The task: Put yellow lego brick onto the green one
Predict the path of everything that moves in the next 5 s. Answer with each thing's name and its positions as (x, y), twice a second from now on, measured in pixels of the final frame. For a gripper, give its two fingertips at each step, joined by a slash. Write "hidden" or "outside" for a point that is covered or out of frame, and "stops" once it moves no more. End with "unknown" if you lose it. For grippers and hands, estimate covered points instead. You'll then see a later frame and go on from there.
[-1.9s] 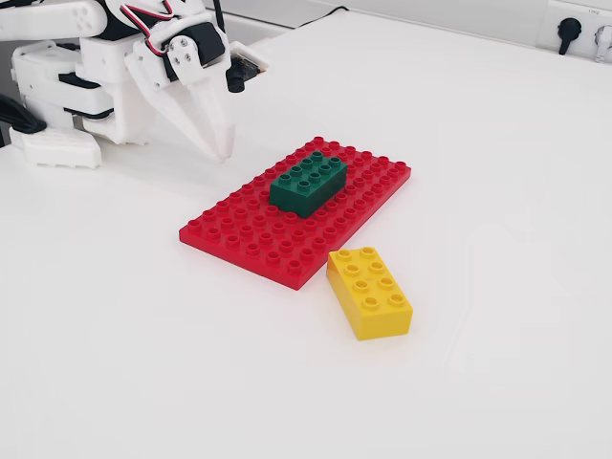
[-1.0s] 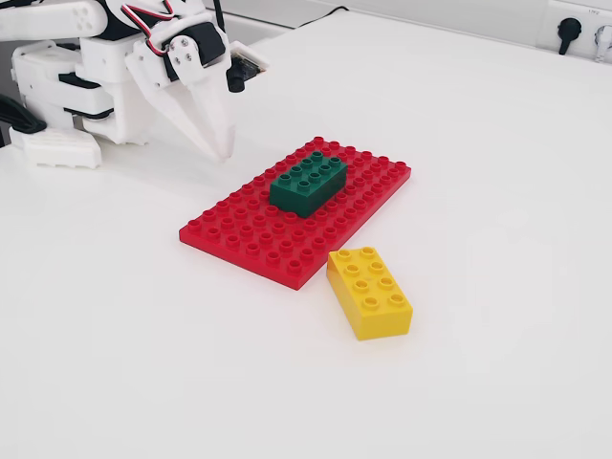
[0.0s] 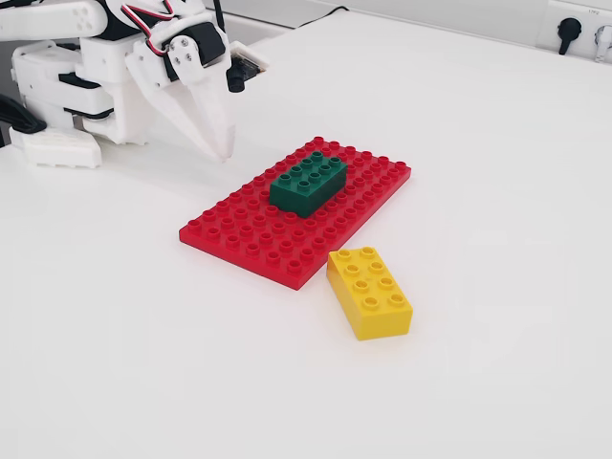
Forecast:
white robot gripper: (221, 162)/(229, 158) (220, 121)/(233, 110) (218, 81)/(237, 63) (217, 49)/(240, 25) outside (278, 62)/(364, 62) (297, 136)/(390, 131) (322, 196)/(412, 188) (334, 232)/(418, 222) (329, 264)/(411, 253) (325, 282)/(404, 273)

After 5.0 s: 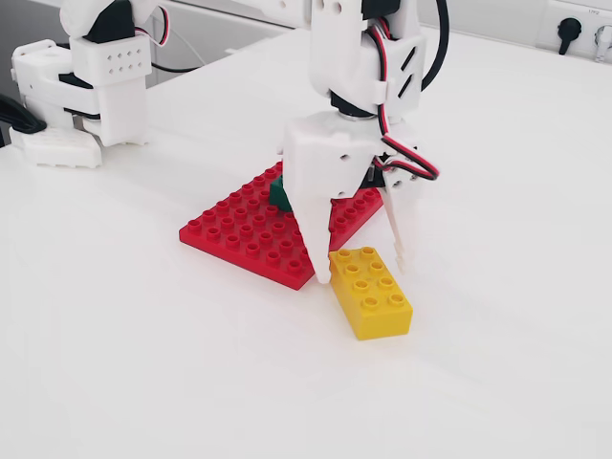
yellow lego brick: (369, 293) (369, 293) (363, 294) (354, 296) (354, 296) (373, 261) (380, 227) (346, 144) (303, 73) (266, 111) (265, 114)
white robot gripper: (325, 282)/(404, 273) (320, 289)/(399, 274) (318, 294)/(390, 277) (318, 294)/(380, 278) (318, 294)/(380, 278) (335, 260)/(403, 249) (351, 223)/(421, 227) (330, 138)/(399, 148) (284, 65)/(344, 74) (248, 101)/(302, 109) (252, 106)/(299, 119)

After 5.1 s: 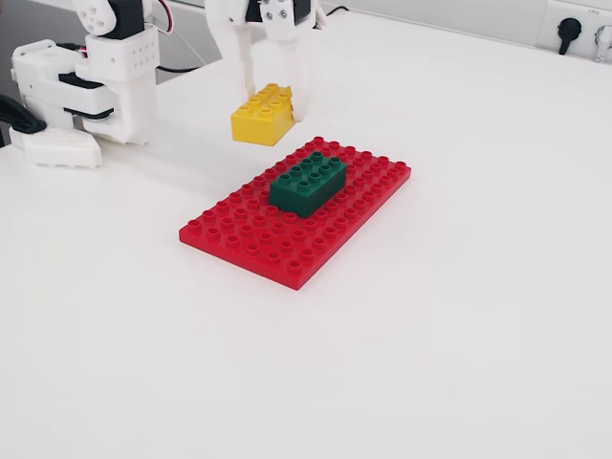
yellow lego brick: (265, 115) (281, 123) (297, 131) (310, 137) (310, 135) (300, 144) (301, 153) (300, 159) (299, 162) (306, 158) (310, 154)
white robot gripper: (252, 107)/(298, 120) (269, 114)/(315, 129) (286, 121)/(332, 138) (297, 127)/(344, 144) (296, 126)/(344, 143) (286, 134)/(334, 152) (286, 143)/(334, 161) (285, 149)/(333, 166) (286, 151)/(333, 169) (294, 148)/(339, 166) (296, 144)/(343, 162)

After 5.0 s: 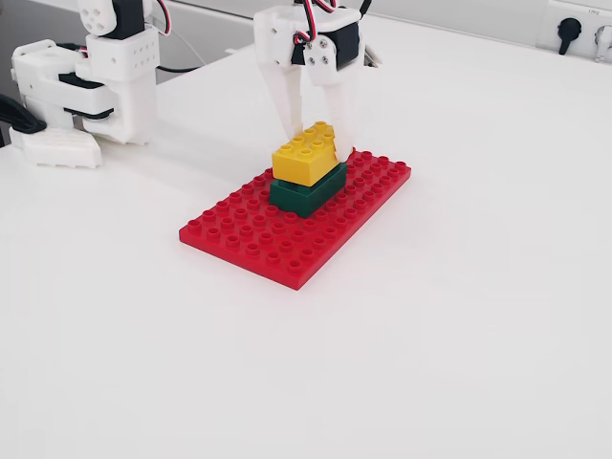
white robot gripper: (296, 144)/(343, 162) (295, 144)/(342, 161) (292, 145)/(339, 162) (289, 147)/(335, 165) (291, 146)/(337, 164) (291, 146)/(337, 164) (291, 146)/(337, 164) (291, 146)/(350, 165) (291, 126)/(348, 138) (279, 61)/(313, 58) (257, 42)/(270, 37)

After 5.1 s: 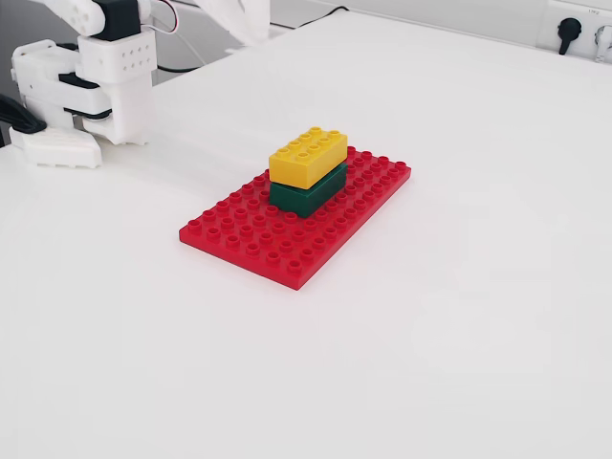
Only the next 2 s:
white robot gripper: (251, 44)/(260, 41) (243, 147)/(250, 143) (221, 161)/(229, 157) stops

